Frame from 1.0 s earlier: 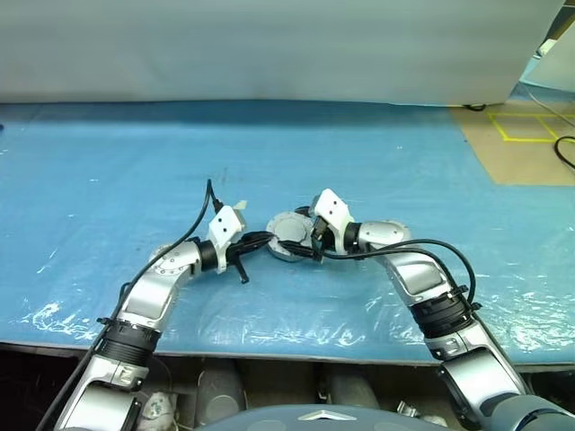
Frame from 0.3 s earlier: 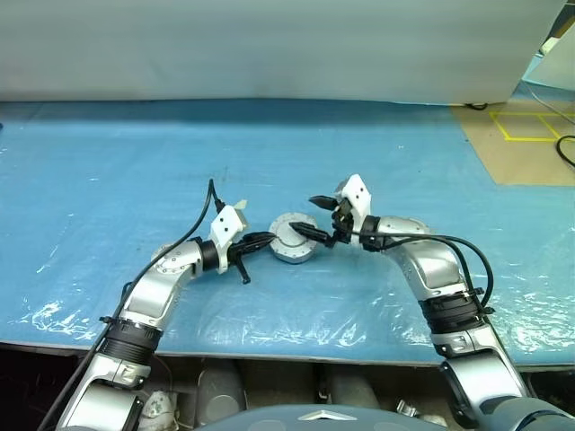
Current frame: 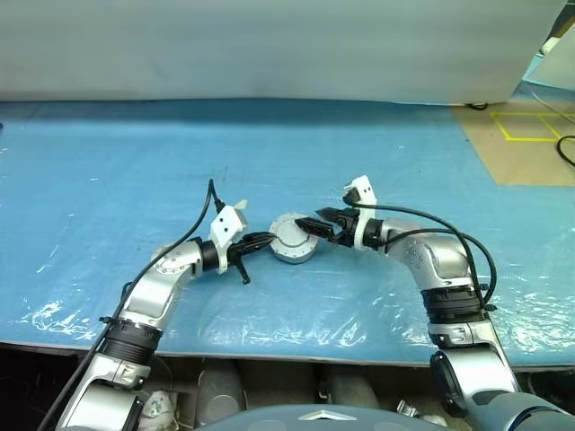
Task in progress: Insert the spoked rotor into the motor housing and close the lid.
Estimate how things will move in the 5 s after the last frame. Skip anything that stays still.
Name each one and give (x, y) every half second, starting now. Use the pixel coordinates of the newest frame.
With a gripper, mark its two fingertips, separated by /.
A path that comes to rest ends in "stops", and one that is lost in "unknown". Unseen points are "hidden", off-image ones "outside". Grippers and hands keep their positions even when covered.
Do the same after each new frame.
round silver motor housing with lid: (293, 238) (293, 238) (289, 234) (281, 232) (272, 204) (276, 167) (271, 157) (254, 173) (249, 181) (250, 182) (197, 179)
left gripper: (276, 235)/(273, 238) (275, 235)/(272, 238) (272, 235)/(269, 238) (263, 218)/(261, 222) (228, 182)/(227, 188) (220, 168)/(218, 177) (238, 164)/(235, 175) (251, 163)/(247, 176) (252, 163)/(248, 178) (249, 164)/(247, 178) (193, 163)/(193, 177)
right gripper: (295, 221)/(315, 211) (301, 238)/(309, 239) (301, 235)/(305, 239) (296, 229)/(299, 235) (289, 204)/(291, 212) (293, 170)/(293, 181) (289, 160)/(289, 172) (274, 176)/(277, 186) (268, 183)/(272, 193) (286, 137)/(285, 156) (298, 119)/(293, 141)

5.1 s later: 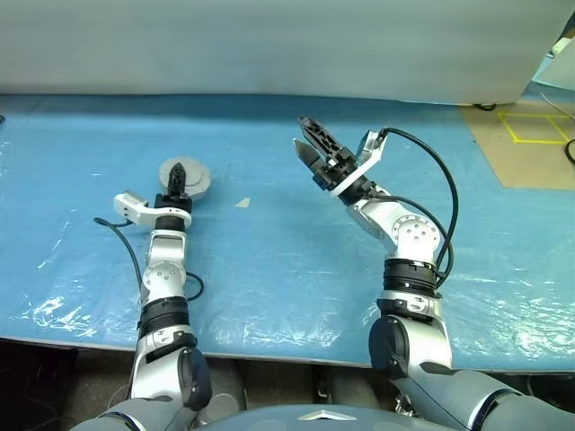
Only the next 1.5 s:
round silver motor housing with lid: (184, 179) (173, 190) (168, 195) (168, 195)
left gripper: (179, 163)/(180, 177) (167, 174)/(169, 188) (149, 170)/(145, 189) (127, 161)/(103, 177)
right gripper: (299, 117)/(294, 139) (292, 121)/(288, 141) (279, 146)/(282, 155) (266, 193)/(281, 178)

